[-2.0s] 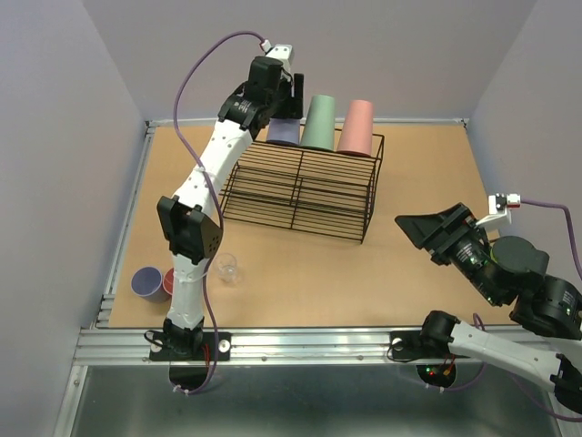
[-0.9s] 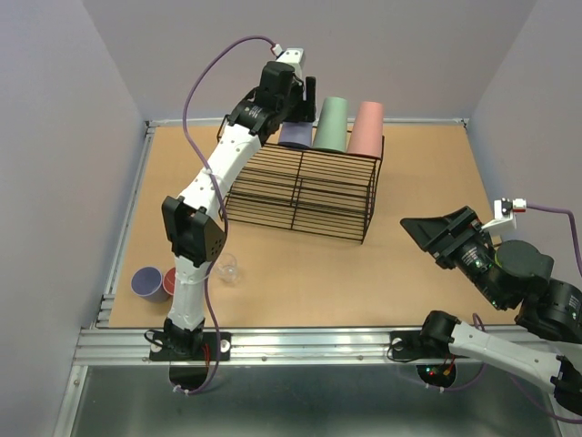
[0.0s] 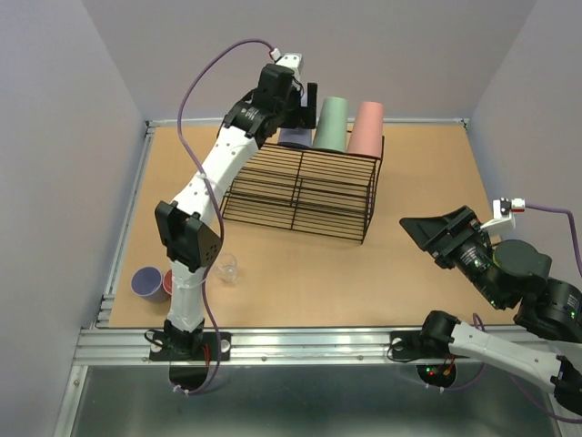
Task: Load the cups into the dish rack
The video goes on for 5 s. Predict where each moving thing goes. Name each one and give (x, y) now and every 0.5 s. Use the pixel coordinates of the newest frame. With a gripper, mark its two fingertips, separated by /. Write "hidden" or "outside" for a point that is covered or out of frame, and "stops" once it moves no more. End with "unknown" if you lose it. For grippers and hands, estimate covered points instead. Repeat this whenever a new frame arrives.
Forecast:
short coral cup: (182, 284) (182, 284) (182, 284) (182, 284) (182, 284) (182, 288) (187, 263) (244, 177) (267, 153) (258, 140) (244, 134)
robot's left gripper: (284, 116)/(315, 118) (245, 112)/(280, 110) (139, 190)/(173, 169) (134, 230)/(164, 205) (124, 230)/(155, 204) (122, 231)/(155, 206) (120, 226)/(154, 202) (152, 164)/(182, 149) (226, 144)/(225, 138) (224, 135)/(215, 135) (227, 140)/(222, 137)
robot's right gripper: (402, 216)/(416, 230) (377, 216)/(399, 225) (269, 237)/(297, 229) (188, 276)/(213, 263) (177, 277)/(198, 270) (189, 278)/(192, 276) (202, 271)/(202, 271) (257, 167)/(257, 167) (300, 153)/(300, 153) (280, 141)/(280, 141) (271, 137)/(271, 137)

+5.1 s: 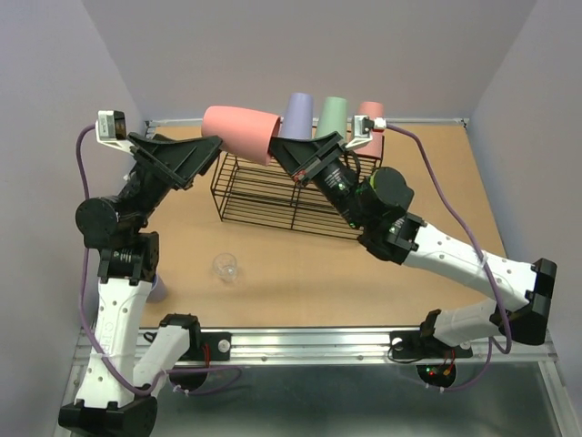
short coral cup: (241, 133) (229, 130) (227, 130) (232, 100) (236, 80) (260, 111) (259, 113) (265, 117) (263, 121) stops
robot's left gripper: (226, 136)/(218, 135) (220, 125)/(211, 126) (218, 118)/(214, 117) (216, 69)/(226, 64) (222, 72)/(242, 65) (251, 103)/(273, 100) (250, 106)/(273, 105) (257, 108)/(280, 108) (255, 108)/(282, 108) (254, 108)/(283, 108) (224, 90)/(256, 86)
robot's right gripper: (263, 138)/(263, 138) (245, 140)/(245, 140) (240, 143)/(240, 143) (255, 148)/(263, 159) (366, 177)/(374, 186) (380, 205)/(394, 215) (382, 208)/(398, 219) (386, 208)/(402, 219) (386, 209)/(402, 221) stops

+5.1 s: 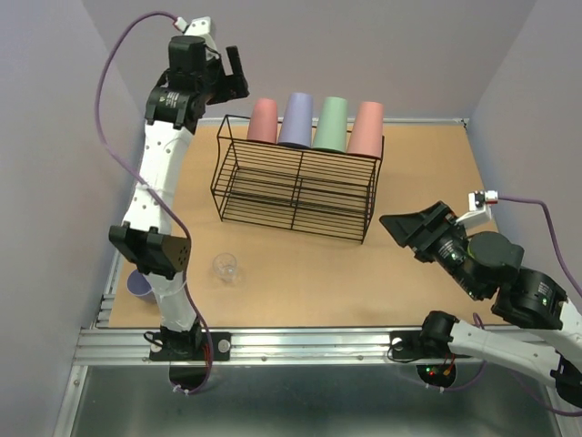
clear glass: (226, 268) (226, 268) (226, 268) (223, 269) (220, 271) (235, 245) (275, 187) (301, 158) (293, 155) (285, 155) (273, 147)
robot's left gripper: (212, 90)/(245, 84) (144, 169)/(175, 152) (154, 214)/(179, 190) (156, 204)/(184, 183) (159, 202)/(189, 183) (150, 185)/(181, 165) (230, 147)/(243, 143) (276, 152)/(268, 159) (279, 141)/(270, 147) (271, 147)/(271, 148) (252, 138)/(251, 135)
robot's right gripper: (381, 214)/(397, 225) (287, 246)/(314, 243) (222, 253)/(246, 247) (223, 263)/(237, 260) (230, 267)/(231, 267) (240, 248)/(240, 248) (309, 182)/(309, 182) (313, 159)/(313, 159) (309, 155)/(309, 155) (300, 159)/(300, 159) (290, 157)/(290, 157)

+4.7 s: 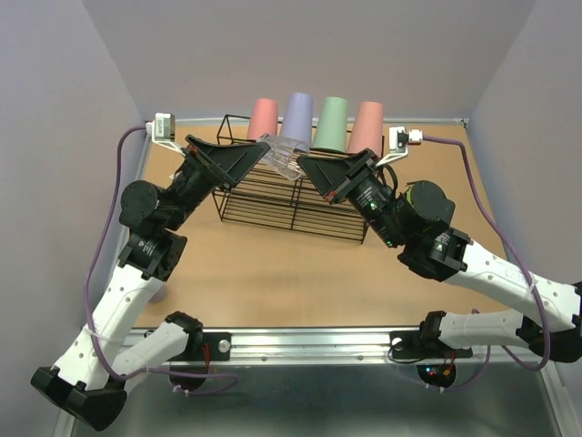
clear glass: (283, 155) (264, 141) (257, 134) (259, 132) (260, 133) (259, 134) (252, 135) (242, 138) (235, 154) (237, 166) (235, 168)
robot's left gripper: (262, 144)/(266, 141) (261, 133)/(252, 132) (259, 132)/(245, 137) (255, 130)/(242, 135) (251, 127)/(243, 129) (251, 128)/(245, 128) (241, 127)/(237, 127) (225, 133)/(235, 131) (214, 148)/(233, 147) (226, 156)/(245, 156) (224, 159)/(243, 160)
robot's right gripper: (298, 157)/(298, 157) (280, 142)/(280, 142) (276, 133)/(276, 133) (277, 133)/(277, 133) (275, 137)/(275, 137) (275, 140)/(275, 140) (276, 145)/(284, 148) (326, 157)/(337, 160) (368, 181)/(382, 186) (364, 193)/(382, 199) (362, 194)/(383, 200)

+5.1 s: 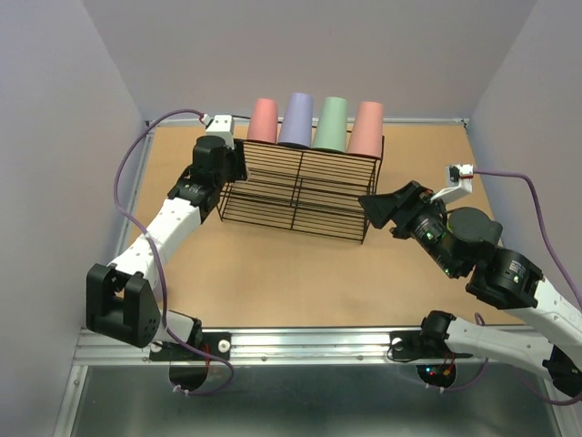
short purple cup: (147, 285) (147, 285) (147, 285) (147, 285) (147, 285) (147, 285) (147, 285) (150, 285) (171, 275) (227, 230) (308, 179)
robot's left gripper: (225, 162)/(243, 163) (222, 163)/(242, 163) (215, 164)/(244, 165) (149, 153)/(182, 138) (130, 232)/(157, 205) (112, 259)/(139, 229) (116, 263)/(143, 235) (117, 262)/(145, 235) (118, 258)/(147, 232) (129, 219)/(162, 201) (245, 177)/(256, 179)
robot's right gripper: (362, 194)/(383, 200) (365, 193)/(386, 200) (369, 193)/(389, 200) (267, 208)/(297, 200) (181, 274)/(205, 263) (141, 279)/(163, 273) (150, 280)/(174, 274) (157, 278)/(171, 274) (176, 278)/(177, 277) (228, 232)/(229, 232) (351, 157)/(351, 158)

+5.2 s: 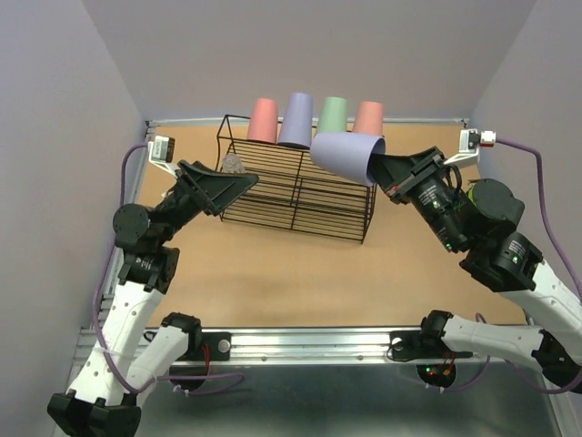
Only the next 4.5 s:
short purple cup: (347, 157) (306, 147) (274, 147) (256, 154) (253, 152) (257, 148) (257, 151) (259, 161) (261, 173) (265, 175)
robot's left gripper: (256, 175)/(255, 176) (252, 174)/(232, 187) (244, 165)/(232, 172) (249, 151)/(242, 151) (249, 138)/(245, 138) (251, 131)/(254, 129) (243, 129)/(257, 127) (244, 152)/(266, 150) (247, 161)/(271, 161) (248, 158)/(273, 159)
robot's right gripper: (366, 152)/(367, 153) (322, 145)/(323, 145) (287, 145)/(288, 145) (268, 153)/(268, 153) (265, 152)/(266, 152) (271, 151)/(276, 156) (313, 170)/(321, 175) (344, 186)/(353, 191) (342, 191)/(353, 196) (335, 195)/(349, 199)

